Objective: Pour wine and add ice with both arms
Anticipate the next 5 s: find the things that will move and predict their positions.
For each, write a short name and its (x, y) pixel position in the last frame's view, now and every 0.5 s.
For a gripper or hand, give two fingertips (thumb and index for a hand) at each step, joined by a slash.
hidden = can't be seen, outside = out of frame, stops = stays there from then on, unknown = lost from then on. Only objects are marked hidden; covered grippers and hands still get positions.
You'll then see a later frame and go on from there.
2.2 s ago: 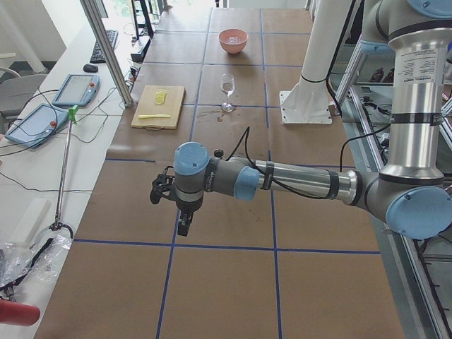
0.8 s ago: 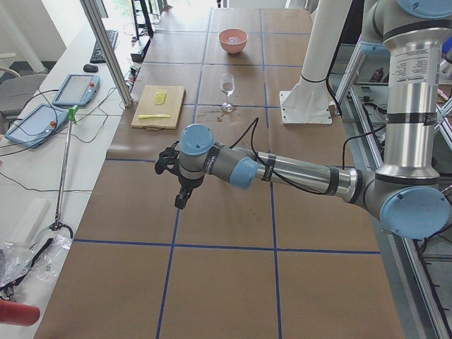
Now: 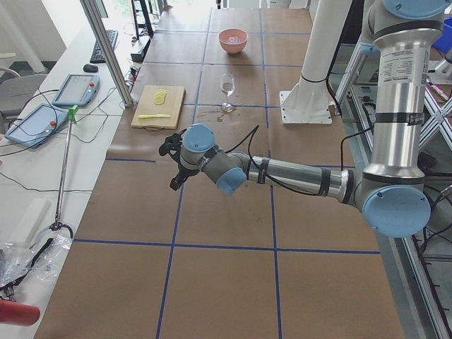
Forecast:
robot's left gripper: (178, 187)/(193, 171) (194, 164)/(205, 148) (211, 157)/(220, 141) (216, 157)/(222, 141) (223, 164)/(227, 148) (223, 168)/(227, 153) (220, 169)/(222, 156) (218, 169)/(221, 158) stops

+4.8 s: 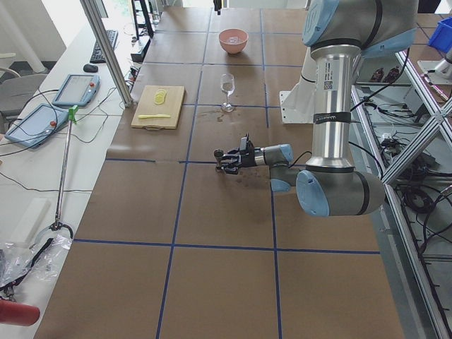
steel jigger: (219, 160) (219, 160) (218, 160) (218, 159) (217, 150) (217, 128) (218, 111) (219, 101) (220, 91) (221, 86) (222, 85)
hand on the left: outside outside outside outside (77, 13)/(75, 19) (86, 44)/(87, 50) (92, 63)/(95, 68) (94, 63)/(96, 68) (95, 62)/(97, 67) (98, 54)/(101, 58) (102, 40)/(107, 43)
hand on the right: outside outside outside outside (102, 4)/(106, 3) (103, 13)/(107, 11) (103, 19)/(107, 16) stops
robot's left gripper: (217, 168)/(219, 160) (216, 168)/(218, 159) (216, 166)/(217, 160) (215, 164)/(216, 161) (214, 156)/(215, 153) (214, 130)/(215, 126) (214, 106)/(216, 103) (214, 95)/(216, 92) (215, 91)/(217, 89) stops

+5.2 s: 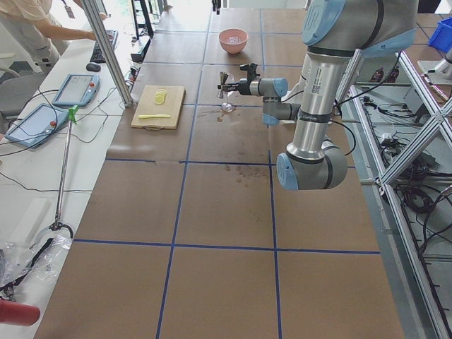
steel jigger: (222, 85) (222, 84) (222, 84) (221, 82) (220, 81) (218, 81) (218, 79) (219, 76) (218, 77) (216, 82) (213, 88)
hand on the left: (103, 35)/(109, 37) (103, 35)/(109, 37) (103, 35)/(109, 37) (102, 37)/(108, 39) (98, 49)/(103, 53) (93, 62)/(97, 67) (84, 51)/(84, 57) (75, 43)/(73, 49) (71, 39)/(67, 45) outside outside
hand on the right: (103, 19)/(107, 17) (103, 19)/(107, 17) (103, 19)/(107, 17) (103, 19)/(107, 17) (103, 19)/(107, 17) (103, 19)/(107, 17) (103, 19)/(107, 17) (103, 19)/(107, 17) (104, 16)/(108, 14) (106, 10)/(111, 9) (109, 4)/(113, 3)
robot's left gripper: (219, 88)/(221, 87) (219, 88)/(222, 87) (218, 86)/(221, 87) (217, 85)/(220, 86) (216, 82)/(219, 84) (215, 84)/(218, 86) (215, 81)/(218, 84) (215, 78)/(218, 81) (215, 76)/(217, 79) (211, 79)/(213, 82) (209, 89)/(212, 91)

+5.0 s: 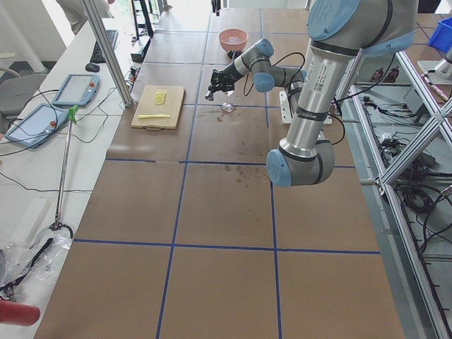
steel jigger: (213, 88) (214, 105) (215, 122) (211, 139) (214, 156) (217, 174) (219, 179) (220, 178) (221, 177) (224, 176) (226, 176)
robot's left gripper: (209, 90)/(212, 92) (210, 108)/(213, 109) (213, 125)/(215, 124) (209, 142)/(211, 140) (207, 168)/(208, 164) (213, 183)/(214, 179) (217, 183)/(218, 179) (218, 182)/(218, 178) (218, 180)/(219, 176) (220, 179)/(221, 175) (223, 180)/(224, 176)

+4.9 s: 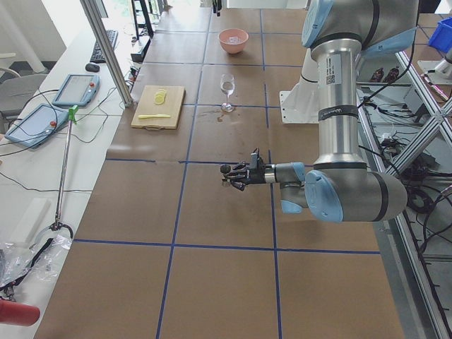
steel jigger: (226, 176) (229, 176) (231, 177) (234, 177) stops
robot's left gripper: (222, 179)/(223, 176) (225, 181)/(226, 177) (228, 180)/(229, 176) (230, 180)/(231, 177) (231, 181)/(232, 177) (232, 183)/(234, 176) (235, 190)/(239, 174) (242, 197)/(248, 180) (245, 206)/(253, 189) (237, 216)/(245, 198) (225, 223)/(236, 206)
robot's right gripper: (218, 19)/(215, 16) (218, 19)/(215, 16) (219, 19)/(215, 16) (219, 19)/(215, 16) (219, 19)/(215, 16) (219, 19)/(215, 16) (219, 19)/(215, 16) (218, 19)/(215, 16) (218, 18)/(215, 15) (218, 19)/(216, 16) (223, 28)/(221, 24)

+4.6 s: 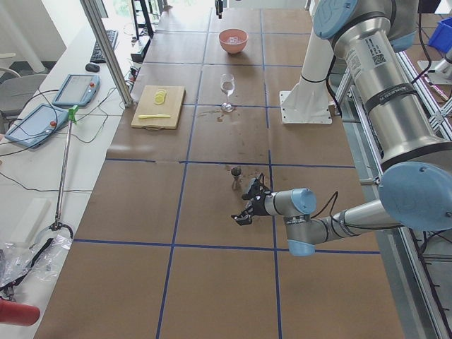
clear ice cube: (234, 40) (234, 40) (234, 40) (234, 40) (233, 38) (231, 35) (228, 38) (225, 51) (225, 66) (226, 76) (226, 81)
robot's left gripper: (234, 216)/(243, 199) (221, 224)/(233, 208) (213, 223)/(226, 206) (212, 221)/(224, 204) (212, 221)/(223, 203) (211, 221)/(223, 203) (214, 229)/(226, 210) (204, 234)/(215, 214) (199, 231)/(210, 211) stops
robot's right gripper: (220, 20)/(217, 17) (225, 32)/(222, 27) (230, 44)/(227, 38) (234, 45)/(232, 40) (234, 43)/(233, 41) (233, 37)/(233, 36) (225, 36)/(225, 35) (222, 51)/(223, 51) (225, 72)/(226, 71) (224, 75)/(226, 75) (224, 71)/(229, 69)

